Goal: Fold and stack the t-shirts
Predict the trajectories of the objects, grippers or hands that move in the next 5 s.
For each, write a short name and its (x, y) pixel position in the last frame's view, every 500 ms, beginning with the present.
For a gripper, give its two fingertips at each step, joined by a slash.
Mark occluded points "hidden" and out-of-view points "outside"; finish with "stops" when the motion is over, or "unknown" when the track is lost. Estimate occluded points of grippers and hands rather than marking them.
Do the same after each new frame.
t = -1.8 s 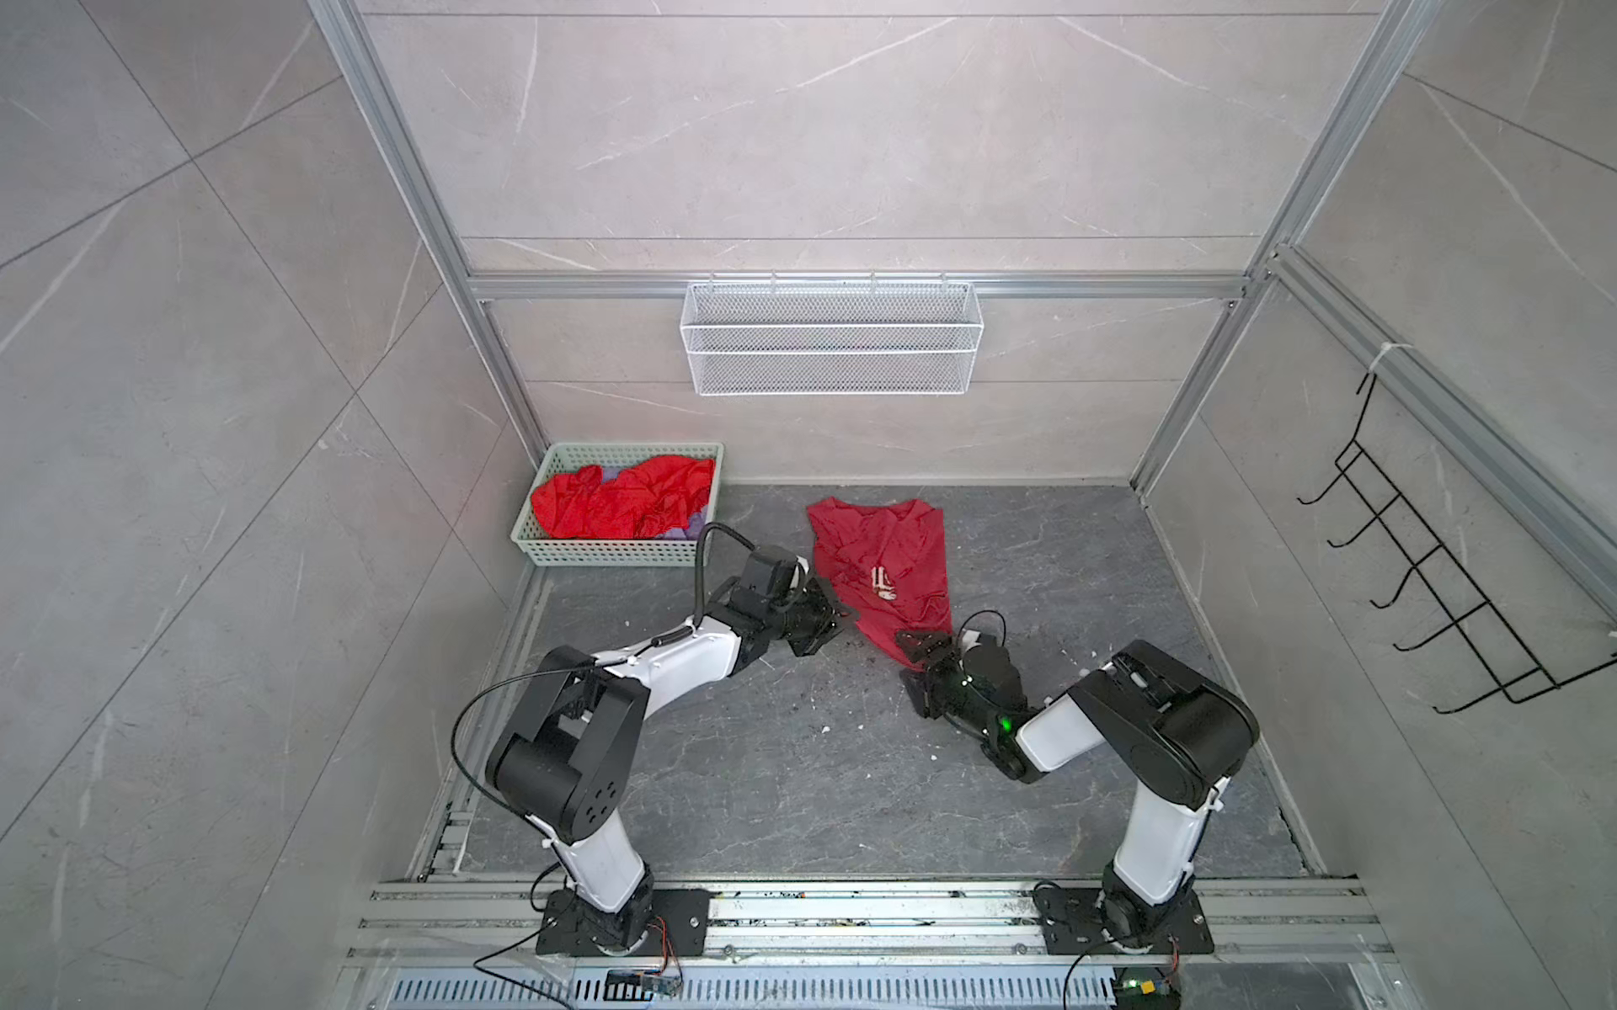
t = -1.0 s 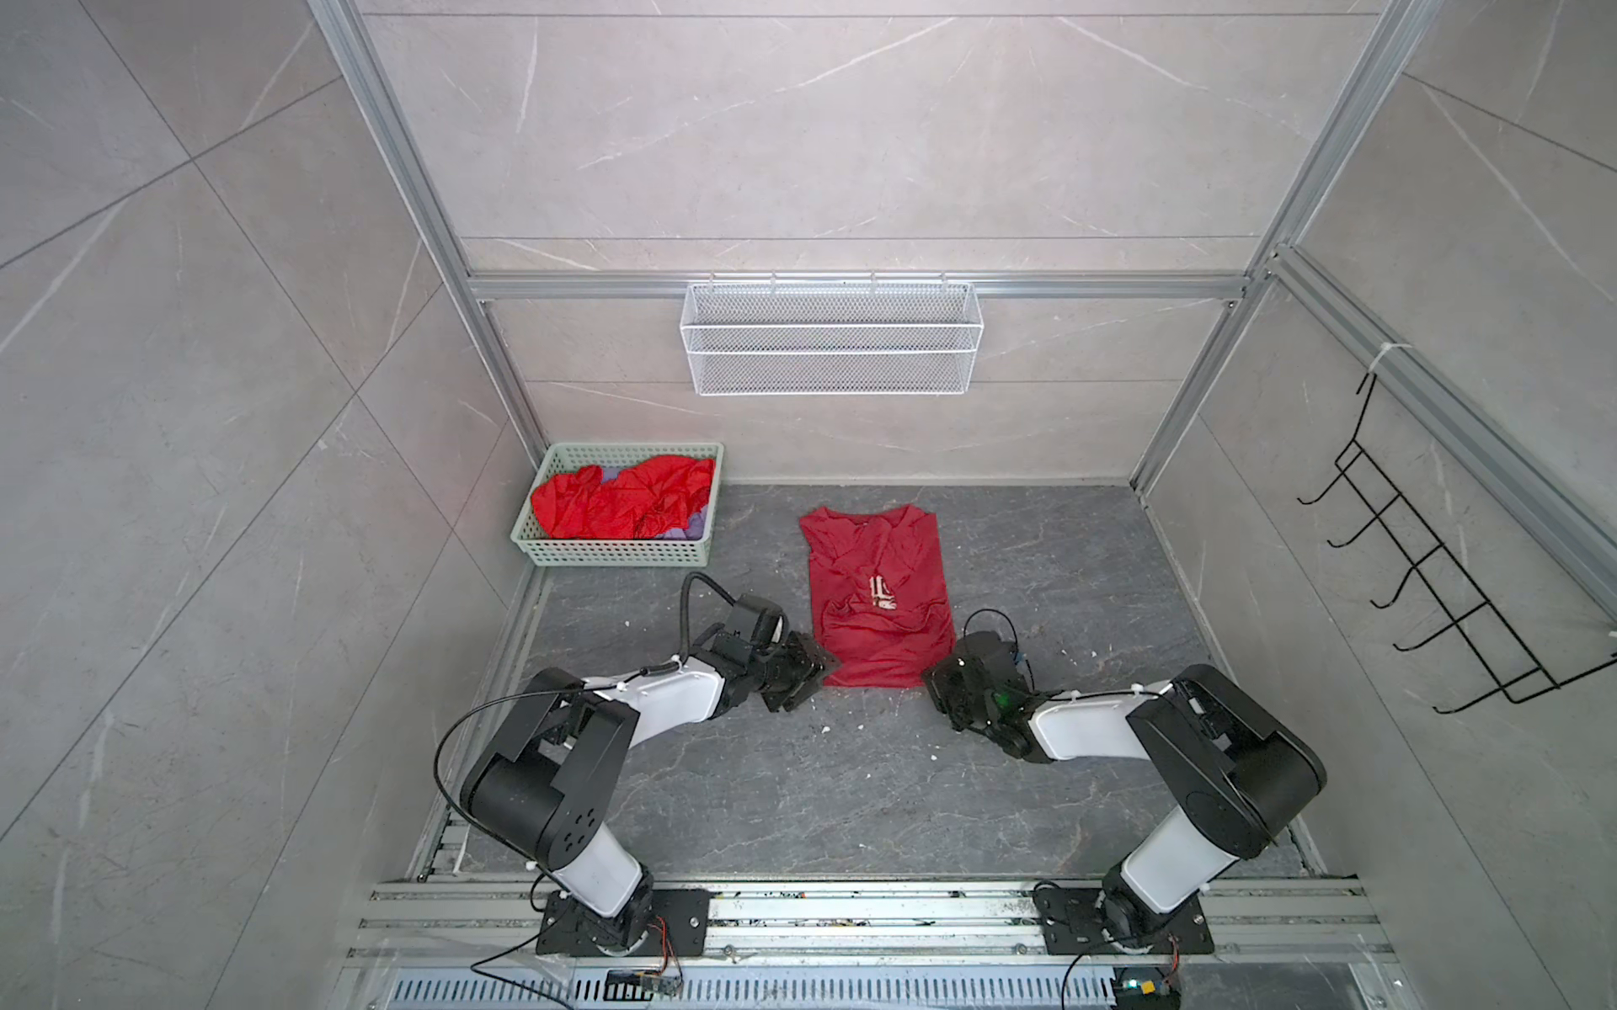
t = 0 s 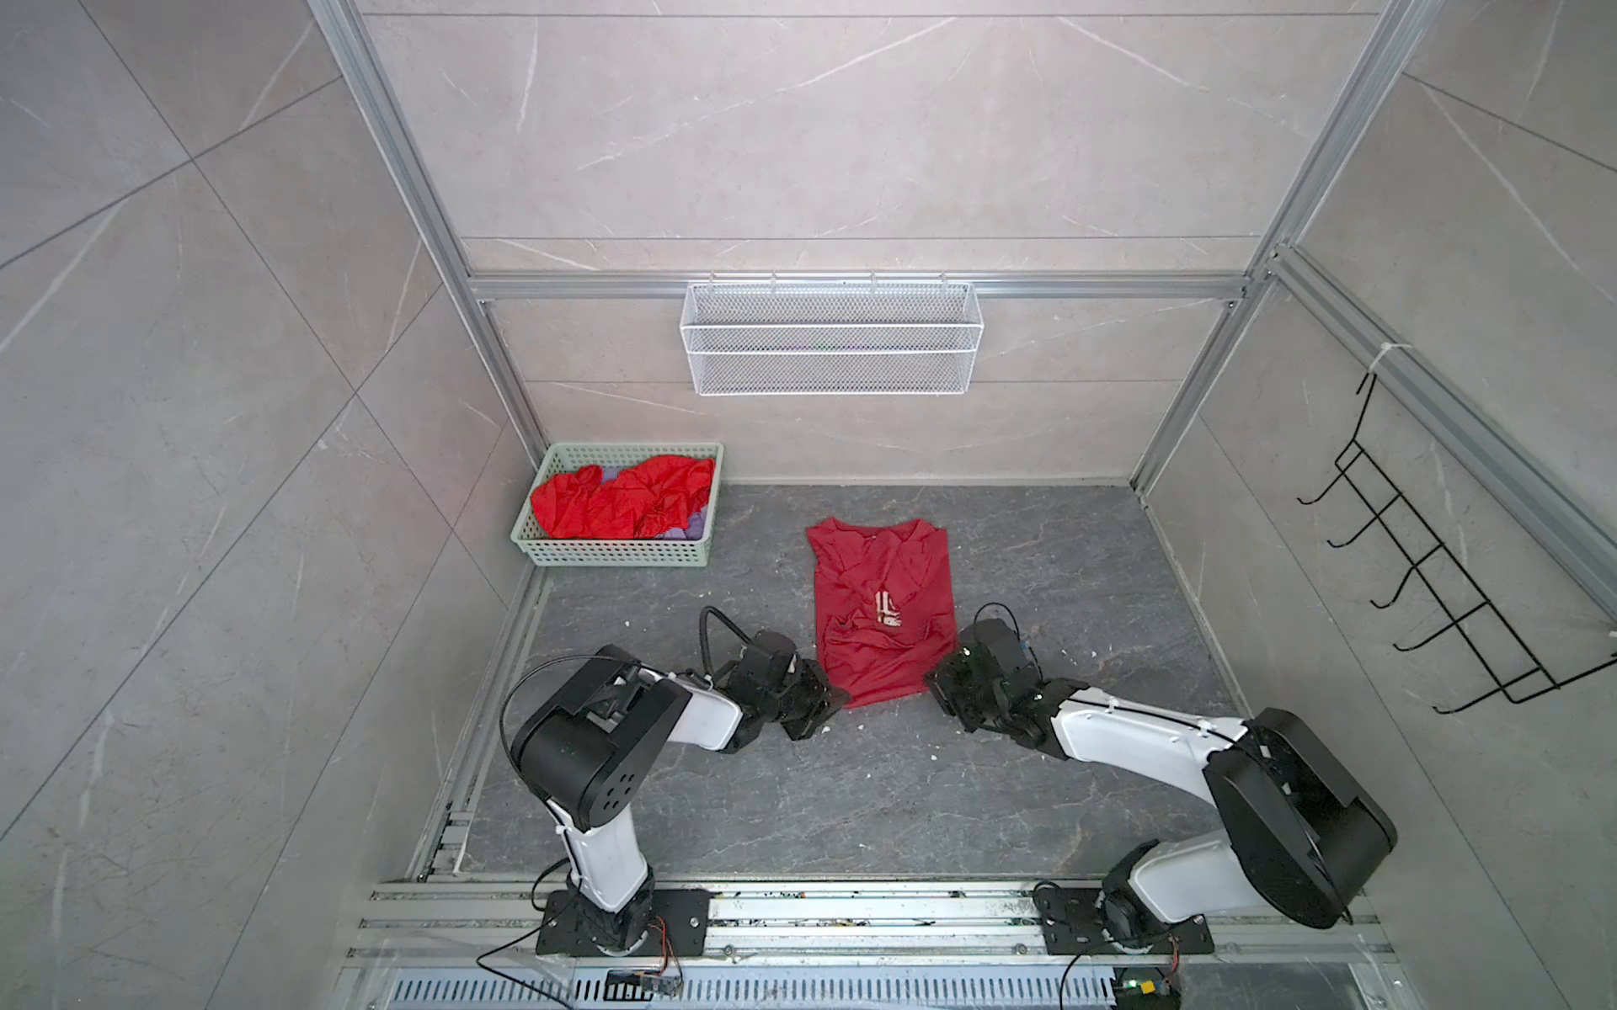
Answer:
dark red t-shirt: (882, 609) (884, 674) (883, 672) (881, 655) (879, 648) (879, 647) (880, 649) (884, 648) (889, 644) (889, 644) (934, 645)
robot's left gripper: (847, 700)/(848, 698) (845, 768)/(847, 767) (849, 723)/(851, 722) (850, 633)/(851, 632) (830, 606)/(850, 584) (832, 590)/(862, 566) (849, 610)/(874, 585) (839, 610)/(864, 585) (825, 571)/(855, 550) (771, 632)/(810, 610) (732, 624)/(777, 599)
robot's right gripper: (926, 678)/(928, 681) (929, 748)/(932, 750) (923, 725)/(926, 726) (912, 643)/(917, 646) (903, 587)/(925, 610) (890, 585)/(915, 604) (891, 604)/(906, 615) (907, 609)/(927, 621) (909, 578)/(940, 591) (858, 619)/(901, 625) (869, 621)/(909, 634)

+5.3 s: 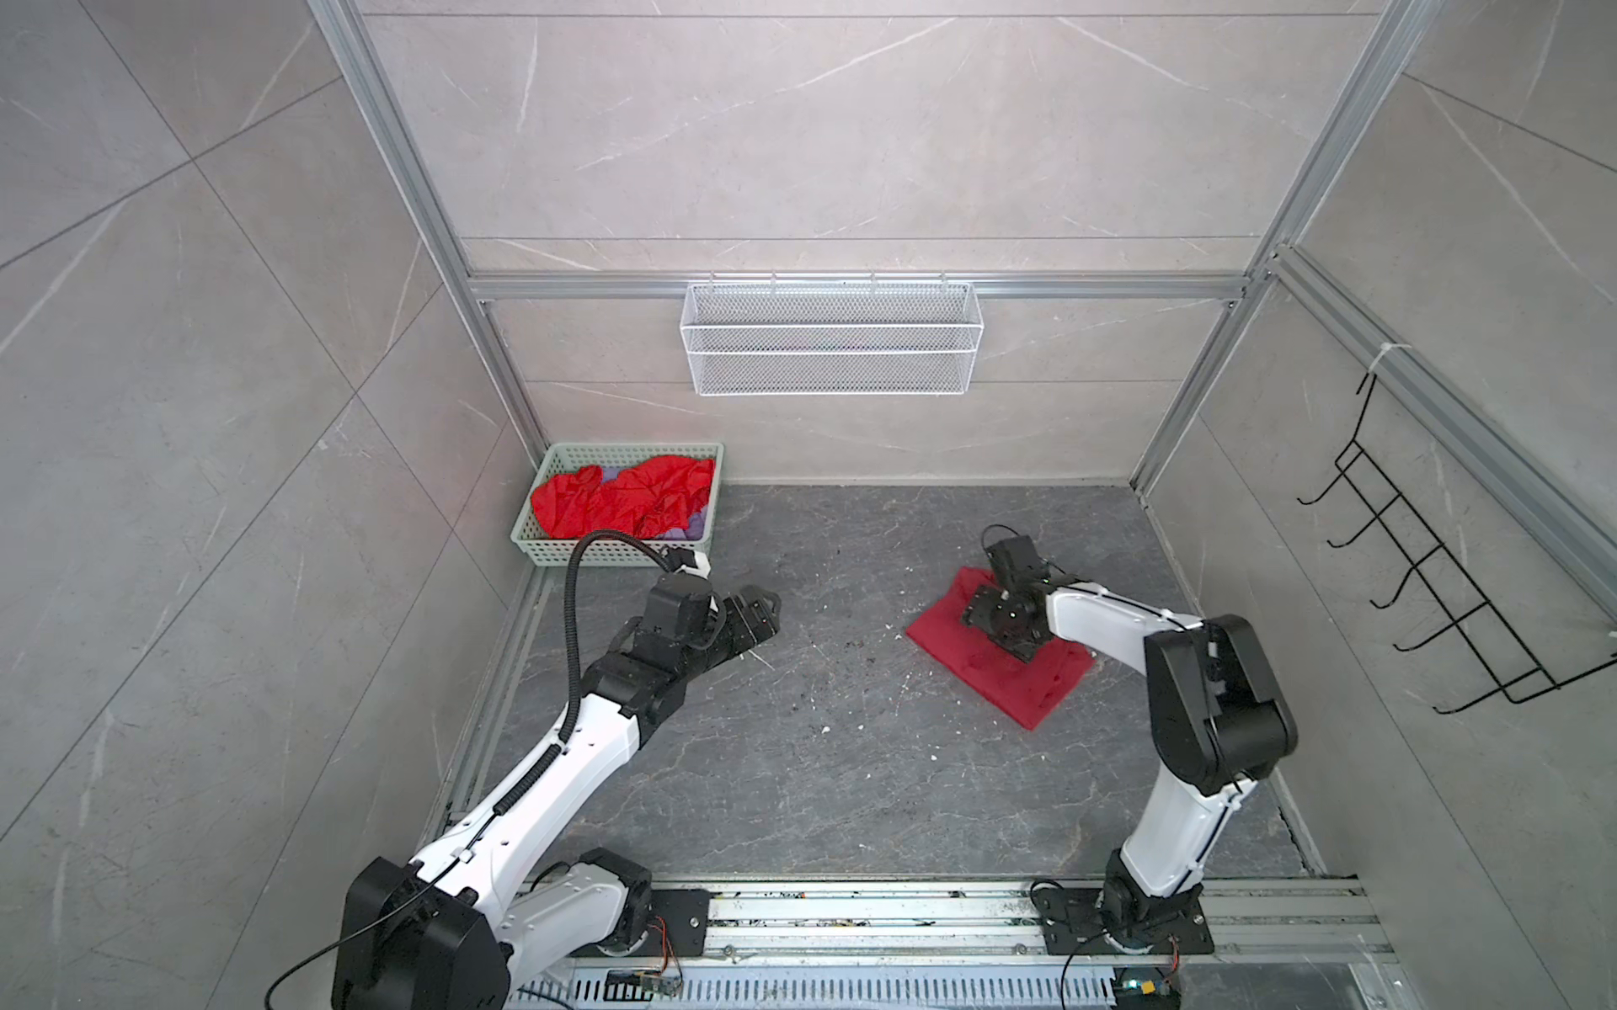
dark red t-shirt: (1001, 646) (1106, 698) (1172, 733) (1178, 742) (1184, 750) (1189, 754) stops
robot's left gripper: (730, 626)/(776, 600) (735, 630)/(781, 604) (737, 623)/(782, 596) (736, 622)/(781, 596) (704, 583)/(755, 557) (667, 603)/(725, 578) (618, 658)/(683, 644) (597, 659)/(660, 646) (595, 643)/(657, 631) stops
robot's right gripper: (969, 619)/(1008, 643) (1093, 663)/(1126, 702) (1168, 696)/(1194, 744) (1178, 699)/(1202, 749) (1117, 593)/(1150, 632) (970, 615)/(1031, 628) (976, 650)/(1047, 654) (1047, 637)/(1125, 657) (1088, 649)/(1161, 669) (1039, 630)/(1104, 640) (1024, 615)/(1086, 620)

